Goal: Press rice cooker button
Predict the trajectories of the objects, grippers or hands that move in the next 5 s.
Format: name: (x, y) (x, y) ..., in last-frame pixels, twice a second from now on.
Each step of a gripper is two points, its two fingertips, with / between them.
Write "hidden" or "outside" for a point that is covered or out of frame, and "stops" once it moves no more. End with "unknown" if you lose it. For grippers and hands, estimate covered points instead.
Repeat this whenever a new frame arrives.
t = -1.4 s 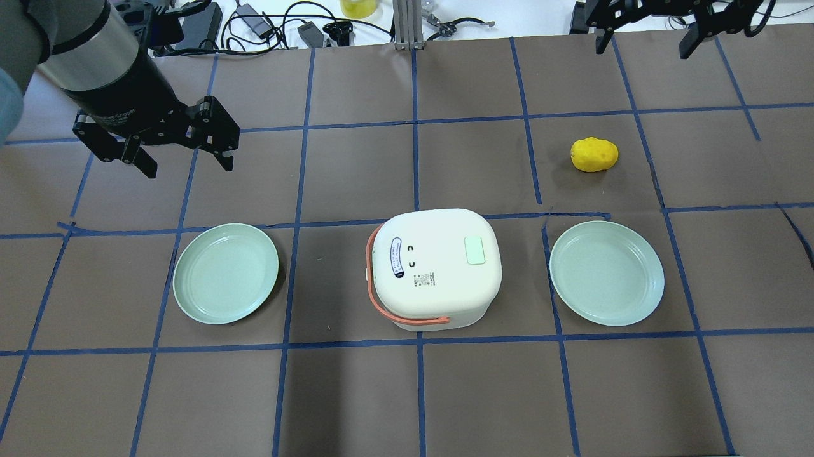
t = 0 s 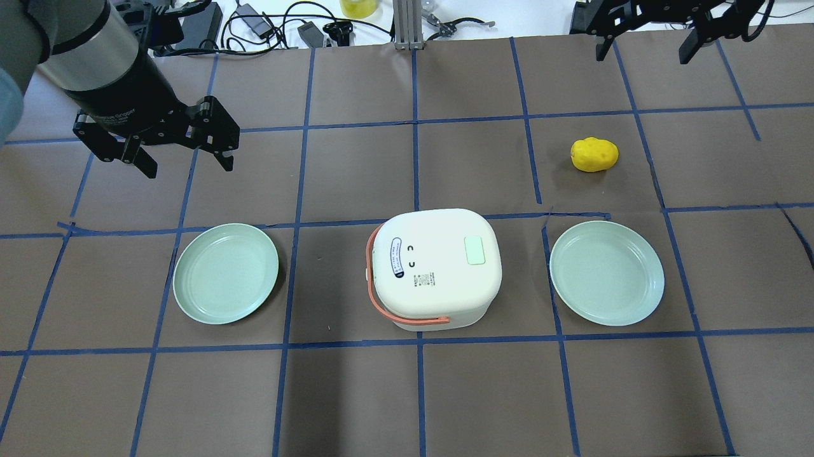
white rice cooker lid: (438, 263) (438, 263) (438, 263) (438, 263) (438, 263) (438, 263) (438, 261) (438, 259) (404, 246) (378, 237) (376, 237)
robot's right gripper: (602, 54)/(679, 57) (598, 62)/(672, 64) (536, 148)/(559, 148) (500, 212)/(500, 212) (489, 231)/(489, 231) (478, 246)/(478, 246) (477, 251)/(477, 251) (476, 243)/(480, 243) (478, 169)/(535, 167) (554, 73)/(627, 83) (577, 60)/(652, 71)

